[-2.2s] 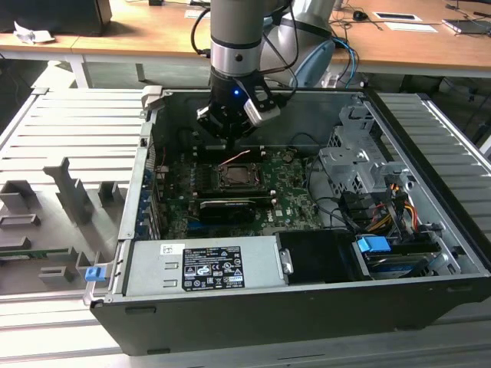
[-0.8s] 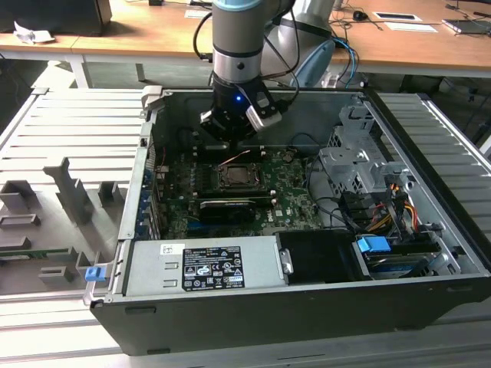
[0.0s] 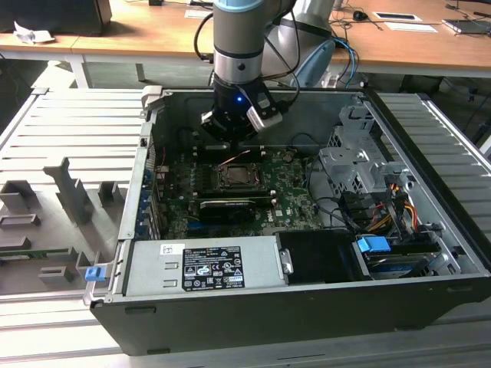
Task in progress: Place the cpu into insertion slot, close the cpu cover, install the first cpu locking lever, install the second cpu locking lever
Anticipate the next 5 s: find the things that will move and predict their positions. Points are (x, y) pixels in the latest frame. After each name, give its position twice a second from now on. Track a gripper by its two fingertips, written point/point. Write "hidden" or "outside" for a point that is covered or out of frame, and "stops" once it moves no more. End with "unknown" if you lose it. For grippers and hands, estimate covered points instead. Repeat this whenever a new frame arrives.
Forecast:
gripper: (233, 156)/(233, 156) (234, 156)/(233, 156) (235, 156)/(234, 156) (236, 156)/(236, 156) (236, 155)/(236, 155) (238, 155)/(238, 155) (239, 155)/(238, 155) (239, 155)/(239, 155) (240, 156)/(240, 156) (242, 157)/(241, 157) (244, 159)/(244, 159)

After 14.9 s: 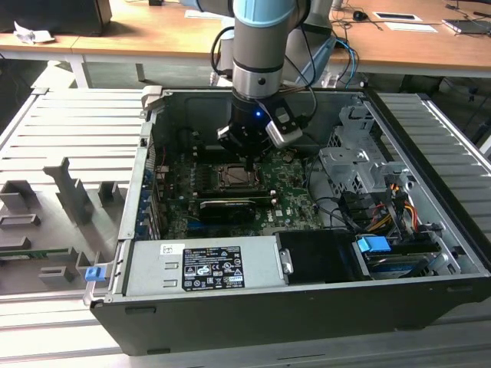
gripper: (248, 172)/(248, 172) (249, 173)/(248, 174) (249, 176)/(249, 176) (249, 177)/(249, 177) (250, 179)/(249, 179) stops

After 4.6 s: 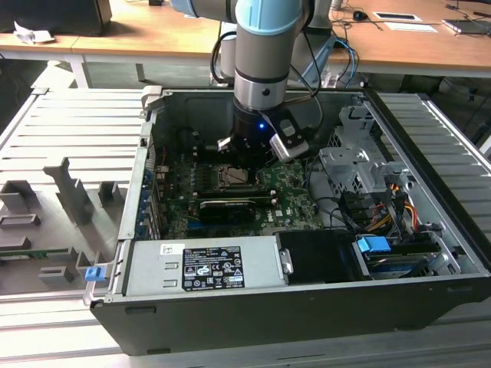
gripper: (251, 183)/(251, 183) (251, 181)/(251, 181) (249, 177)/(248, 177) (247, 182)/(246, 182) (231, 186)/(231, 186) (227, 188)/(227, 188) (222, 190)/(222, 190) stops

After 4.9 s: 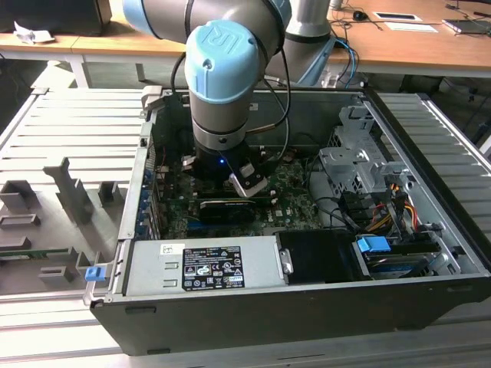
gripper: (219, 187)/(219, 187) (219, 189)/(219, 189) (219, 181)/(219, 181) (219, 172)/(219, 172) (222, 167)/(222, 167) (233, 169)/(233, 169) (234, 177)/(234, 177) (229, 179)/(229, 179) (228, 184)/(227, 184) (225, 188)/(225, 188) (220, 188)/(220, 188)

